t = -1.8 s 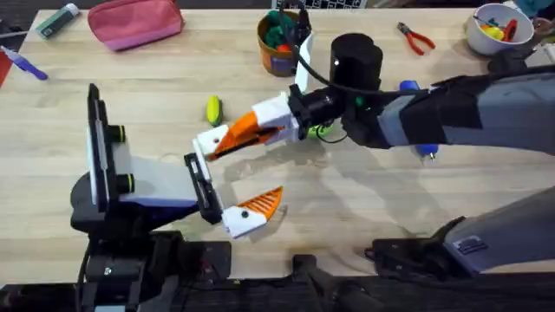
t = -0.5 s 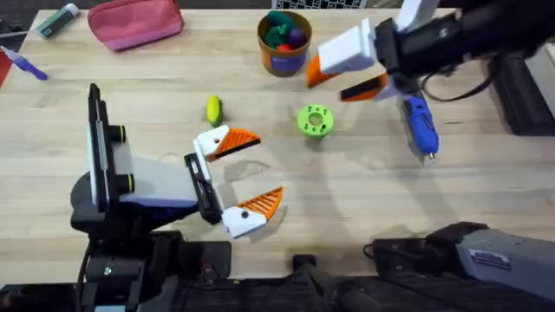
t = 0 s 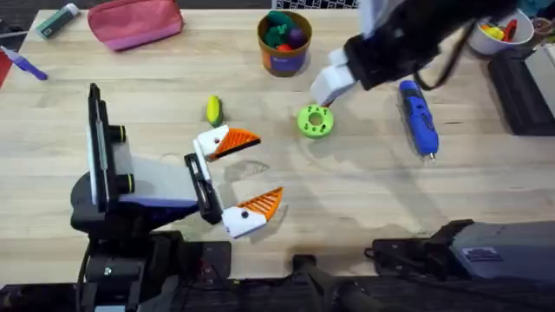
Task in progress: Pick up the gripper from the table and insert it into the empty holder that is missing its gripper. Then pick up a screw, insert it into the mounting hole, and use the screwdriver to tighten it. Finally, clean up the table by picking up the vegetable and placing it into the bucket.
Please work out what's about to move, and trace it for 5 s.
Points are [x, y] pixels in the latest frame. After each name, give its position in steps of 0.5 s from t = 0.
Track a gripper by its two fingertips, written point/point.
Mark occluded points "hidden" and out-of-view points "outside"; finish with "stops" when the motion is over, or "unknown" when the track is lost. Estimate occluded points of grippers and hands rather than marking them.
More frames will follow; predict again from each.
small black screw: [323, 128] [323, 128] [323, 128] [323, 128] [323, 128] [323, 128] [322, 128] [321, 126] [320, 112] [316, 96] hidden
robot's right gripper: [330, 98]/[368, 83] [321, 109]/[353, 96] [324, 121]/[344, 114] [318, 123]/[337, 117] [316, 126]/[333, 121] [319, 127]/[332, 123] [323, 125]/[328, 124] [325, 126]/[325, 126] [326, 120]/[326, 120] [313, 85]/[313, 85] [292, 85]/[292, 85]

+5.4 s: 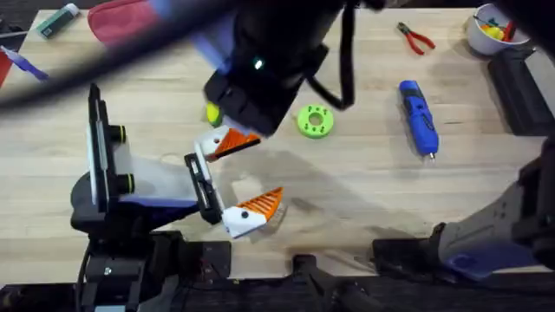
robot's right gripper: [253, 114]/[253, 114] [224, 130]/[224, 130] [213, 131]/[213, 131] [219, 125]/[219, 125] [219, 128]/[219, 128] [218, 131]/[218, 131] [219, 133]/[219, 133] [219, 136]/[219, 136] [219, 138]/[219, 138] [214, 135]/[214, 135] [213, 138]/[213, 138]

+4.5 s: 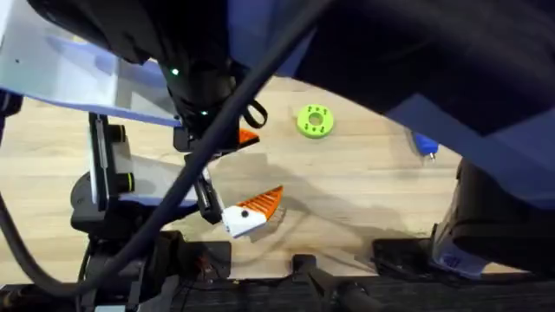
orange ribbed gripper finger: [236, 141] [236, 141] [237, 143] [237, 143] [237, 143] [237, 143] [237, 143] [237, 143] [237, 143] [243, 155] [247, 164]
small black screw: hidden hidden hidden [218, 141] [218, 141] [218, 141] [218, 141] [218, 141] [218, 141] [222, 155] [225, 165]
robot's left gripper: [263, 142]/[284, 187] [263, 142]/[285, 188] [265, 145]/[285, 191] [265, 145]/[285, 191] [265, 144]/[285, 191] [265, 144]/[285, 191] [265, 144]/[285, 191] [265, 144]/[285, 191] [264, 144]/[285, 190] [274, 164]/[274, 166] [274, 164]/[274, 164]
robot's right gripper: [214, 135]/[214, 135] [213, 138]/[213, 138] [216, 152]/[219, 111] [213, 136]/[232, 80] [234, 89]/[280, 47] [344, 98]/[394, 84] [396, 106]/[446, 108] [403, 102]/[452, 108] [403, 102]/[452, 108] [403, 102]/[452, 108] [412, 95]/[461, 103]

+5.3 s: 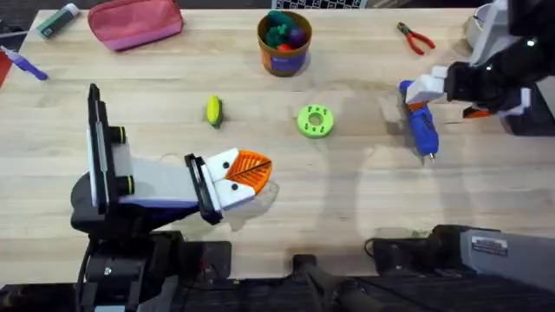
blue electric screwdriver: [419, 119] [419, 119] [419, 119] [417, 119] [415, 118] [424, 65] [392, 10] [334, 0] [281, 5] [253, 19] [236, 48]
robot's right gripper: [419, 106]/[465, 113] [408, 97]/[450, 97] [398, 109]/[435, 105] [397, 112]/[427, 109] [413, 110]/[413, 110] [423, 61]/[423, 61] outside outside outside outside [214, 2]/[214, 2]

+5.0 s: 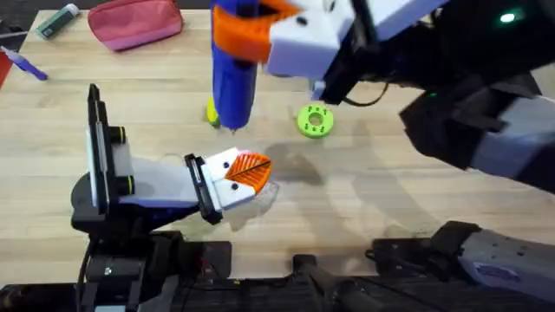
blue electric screwdriver: [236, 48] [234, 64] [207, 76] [190, 85] [187, 90] [186, 94] [186, 95] [183, 81] [179, 58] [174, 35] [252, 36]
robot's right gripper: [214, 2]/[214, 2] [215, 68]/[215, 68] [195, 100]/[195, 100] [177, 98]/[177, 98] [173, 106]/[173, 106] [173, 108]/[173, 108] [174, 109]/[174, 109] [172, 108]/[172, 108] [169, 106]/[169, 106] outside outside

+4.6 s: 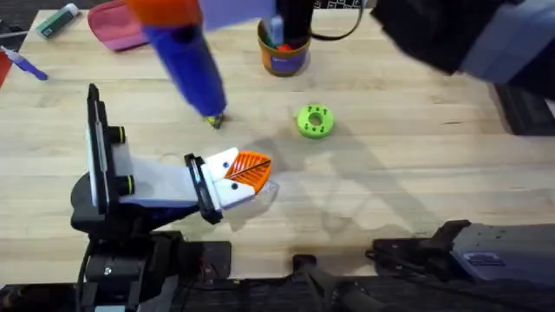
orange ribbed gripper finger: [247, 164] [247, 164] [247, 164] [247, 164] [247, 164] [247, 164] [247, 164] [242, 160] [217, 141] [192, 122] [171, 105]
small black screw: [225, 165] [225, 165] [225, 165] [225, 165] [225, 165] [225, 165] [225, 165] [220, 161] [196, 142] [171, 124] [151, 109]
blue electric screwdriver: [173, 30] [272, 38] [359, 50] [399, 70] [393, 89] [388, 105] stops
robot's left gripper: [273, 164]/[273, 164] [273, 164]/[273, 164] [273, 164]/[273, 164] [273, 164]/[273, 164] [273, 164]/[273, 164] [273, 164]/[273, 164] [273, 164]/[273, 164] [273, 164]/[273, 164] [263, 143]/[284, 187] [250, 127]/[278, 165] [187, 86]/[236, 108]
robot's right gripper: outside outside [351, 44]/[351, 44] [385, 70]/[385, 70] [381, 106]/[381, 106] [376, 120]/[379, 86] [378, 97]/[392, 56] [388, 43]/[443, 17] [423, 89]/[484, 85] [415, 116]/[470, 115] [414, 111]/[470, 112]

